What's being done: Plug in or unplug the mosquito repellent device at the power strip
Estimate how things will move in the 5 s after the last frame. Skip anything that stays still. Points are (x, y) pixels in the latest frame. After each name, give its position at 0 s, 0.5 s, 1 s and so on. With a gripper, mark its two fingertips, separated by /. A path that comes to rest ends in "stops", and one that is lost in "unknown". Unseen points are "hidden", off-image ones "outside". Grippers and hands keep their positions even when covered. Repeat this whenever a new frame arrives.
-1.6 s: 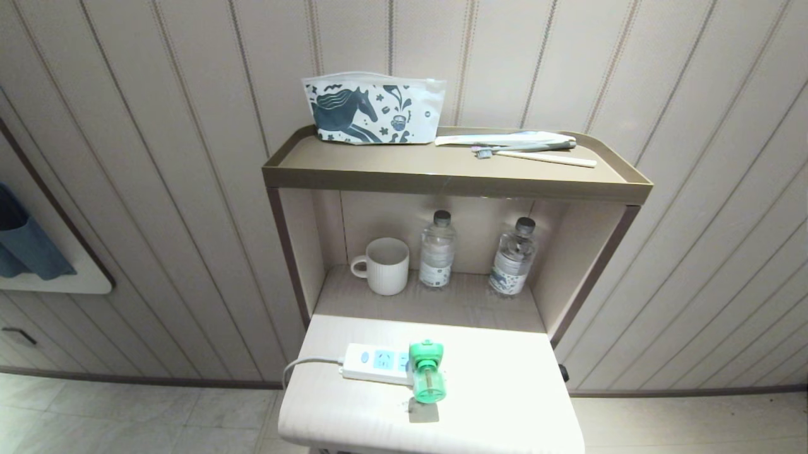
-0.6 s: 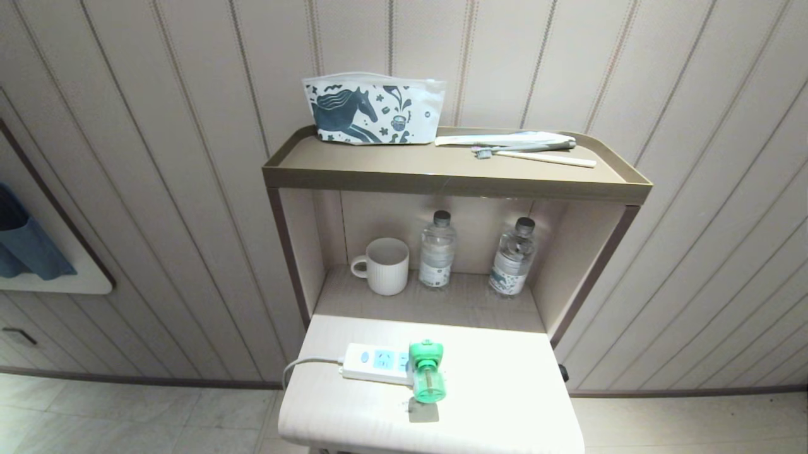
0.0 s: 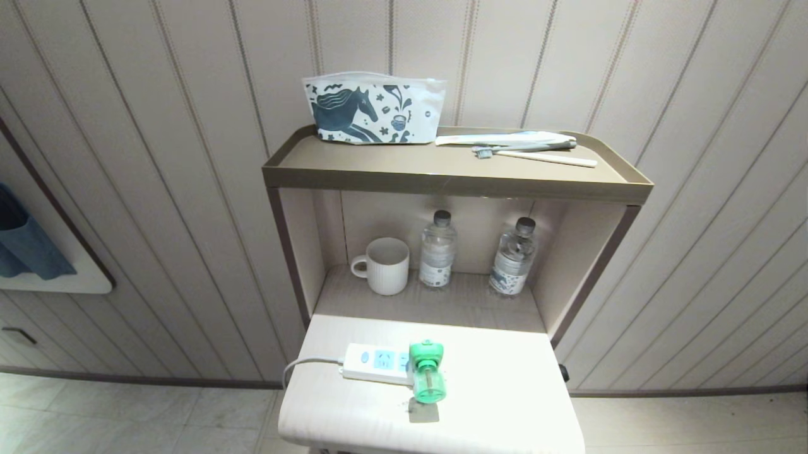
robot's left gripper: outside outside outside outside outside outside outside outside outside outside (19, 306)/(21, 306)
robot's right gripper: outside (633, 209)/(635, 209) (488, 345)/(515, 334) (429, 392)/(486, 366) (408, 389)/(469, 364) (399, 387)/(458, 363) (394, 383)/(451, 360) (411, 377)/(441, 364) stops

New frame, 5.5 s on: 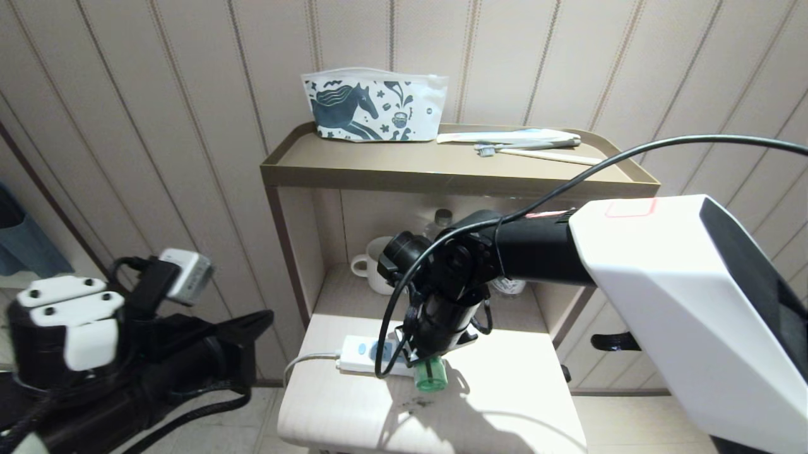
green and white mosquito repellent device: (427, 358) (427, 358) (427, 363) (426, 367) (425, 364) (427, 361) (426, 366) (431, 349) (436, 345) (467, 348) (502, 352)
robot's left gripper: (268, 321)/(270, 321) (329, 351)/(330, 351) (350, 355)/(351, 355) (356, 356)/(357, 356) (363, 370)/(364, 371) (370, 375)/(371, 376) (373, 371)/(374, 371) (373, 376)/(374, 376) (373, 374)/(374, 375) (352, 311)/(354, 311) (129, 235)/(131, 235)
robot's right gripper: (407, 366)/(437, 354) (407, 366)/(437, 354) (407, 371)/(436, 359) (405, 373)/(435, 360) (405, 370)/(435, 358) (405, 367)/(435, 355) (404, 373)/(433, 361) (412, 357)/(439, 339) (416, 354)/(444, 336) (434, 346)/(463, 328) (476, 355)/(508, 337)

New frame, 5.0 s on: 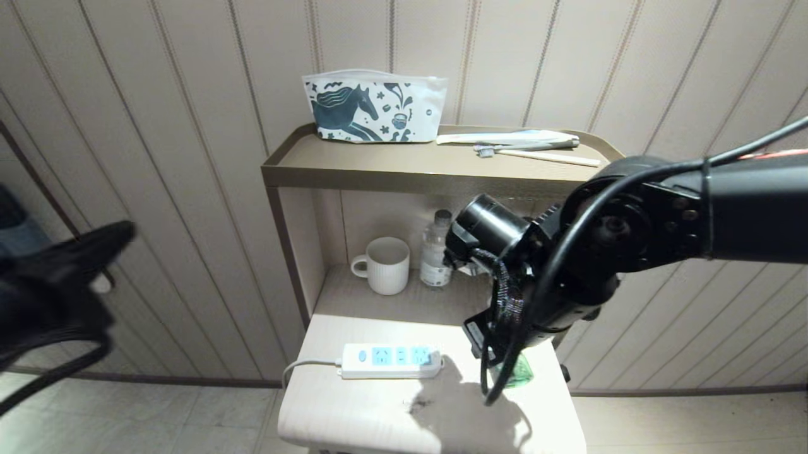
green and white mosquito repellent device: (502, 352) (583, 357) (685, 352) (763, 336) (800, 342) hidden hidden hidden hidden hidden hidden
white power strip: (390, 361) (390, 361) (390, 361) (390, 361) (390, 361) (390, 361) (390, 361) (390, 360) (390, 358) (390, 340) (389, 311)
robot's left gripper: (129, 235)/(131, 235) outside outside outside stops
robot's right gripper: (476, 355)/(508, 337) (545, 359)/(583, 342) (631, 352)/(678, 338) (708, 325)/(767, 317) outside outside outside outside outside outside outside

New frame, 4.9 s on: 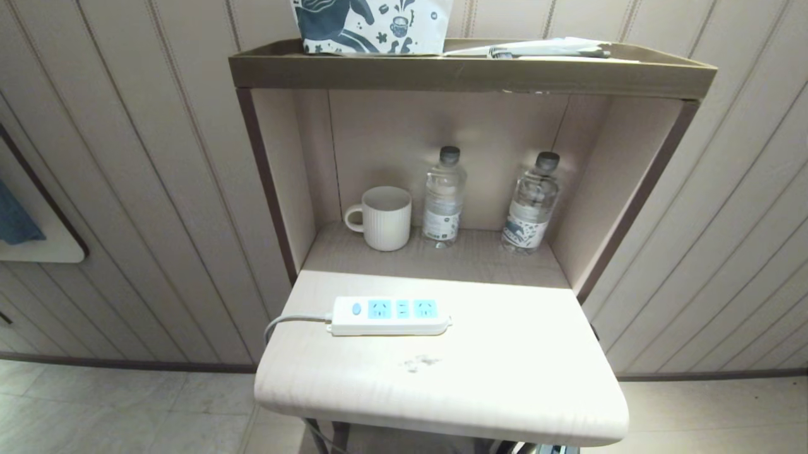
green and white mosquito repellent device: hidden hidden hidden (803, 256) (765, 252) (690, 233) (624, 226) (575, 235) (550, 241) (538, 245) (534, 246)
white power strip: (389, 315) (390, 282) (390, 270) stops
robot's right gripper: outside outside outside outside (724, 244)/(759, 234) (635, 204)/(686, 202) (581, 213)/(629, 211) (534, 225)/(578, 221) (515, 228)/(557, 226) (501, 236)/(547, 232) (494, 230)/(563, 225)

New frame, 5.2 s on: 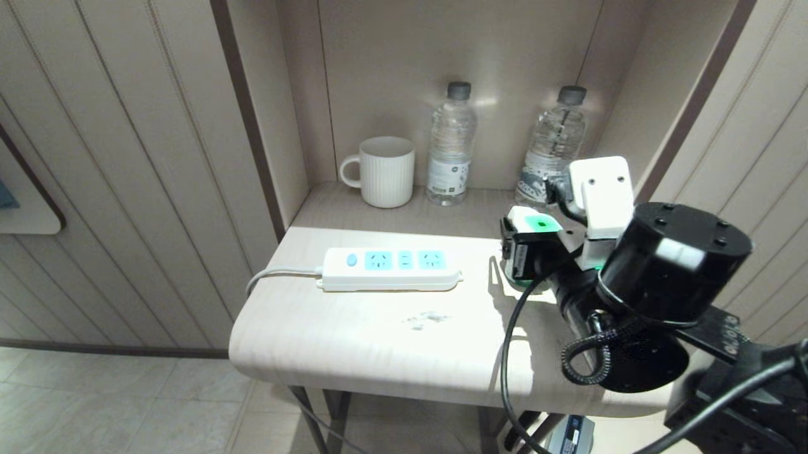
robot's right gripper: (501, 218)/(578, 214) (558, 178)/(654, 170) outside outside outside outside outside outside stops

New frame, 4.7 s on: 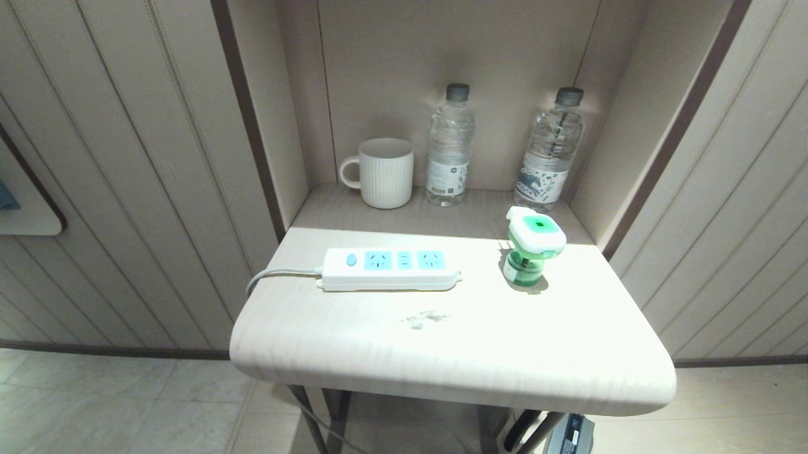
robot's right gripper: outside outside outside outside outside (702, 288)/(703, 288) (585, 280)/(610, 270) (557, 231)/(625, 223) (514, 209)/(593, 206) (502, 210)/(582, 204) (488, 218)/(566, 212)

